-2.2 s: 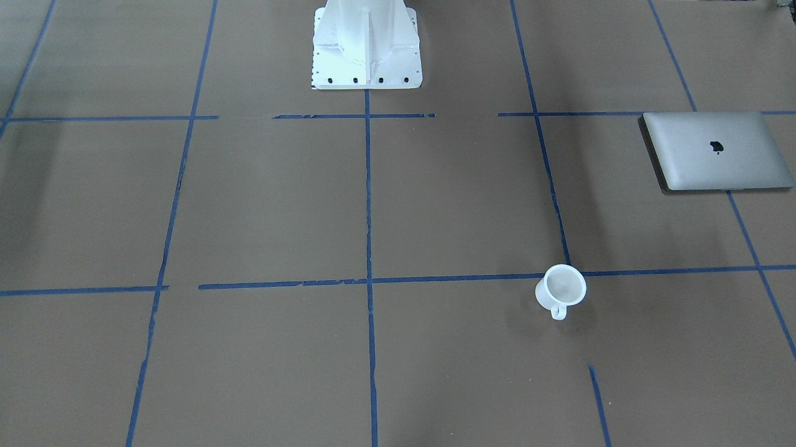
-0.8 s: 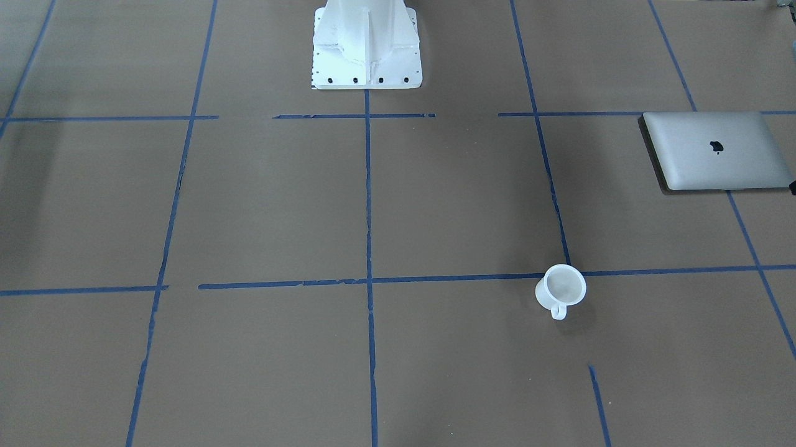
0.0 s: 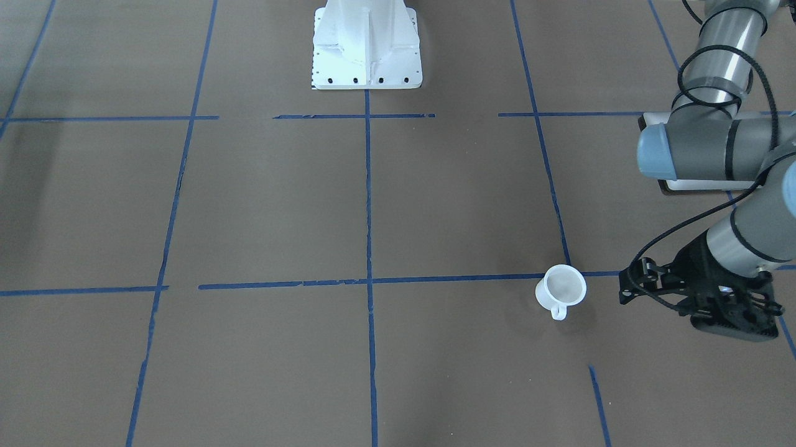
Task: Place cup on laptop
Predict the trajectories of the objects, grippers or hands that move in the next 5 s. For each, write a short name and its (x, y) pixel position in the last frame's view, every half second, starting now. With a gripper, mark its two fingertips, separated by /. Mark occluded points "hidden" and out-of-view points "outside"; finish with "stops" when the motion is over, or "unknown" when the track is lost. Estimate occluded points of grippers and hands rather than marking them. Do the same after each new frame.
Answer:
white cup with handle: (561, 289) (561, 289) (561, 289) (561, 284) (561, 277) (580, 268) (654, 254) (727, 240) (772, 202) (782, 174) (771, 161)
robot's left gripper: (678, 310)/(624, 298) (614, 315)/(565, 308) (589, 311)/(543, 305) (581, 314)/(538, 309) (563, 307)/(544, 305) (560, 306)/(553, 305) (609, 321)/(601, 320) (720, 294)/(711, 293) (779, 237)/(771, 236) (782, 210)/(774, 209) (779, 187)/(772, 187)

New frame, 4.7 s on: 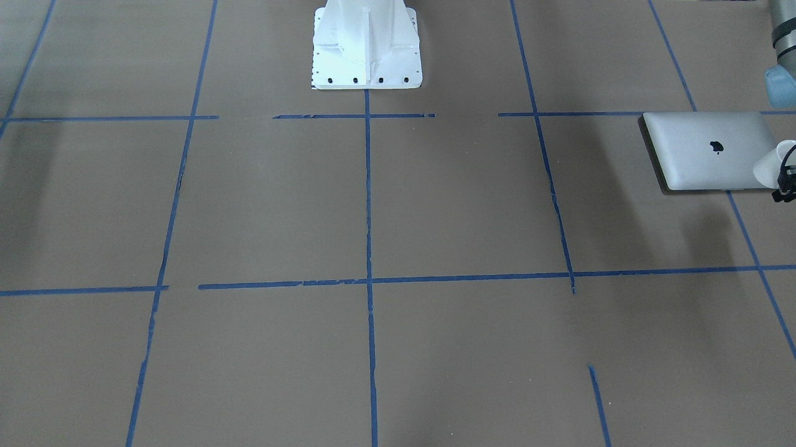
white cup with handle: (780, 165) (763, 156) (747, 147) (736, 143) stops
robot's left gripper: (780, 201)/(773, 200) (776, 179)/(770, 179) (751, 176)/(746, 176) (734, 171)/(728, 171) (735, 168)/(725, 168) (752, 165)/(718, 165) (776, 168)/(739, 165) outside outside stops

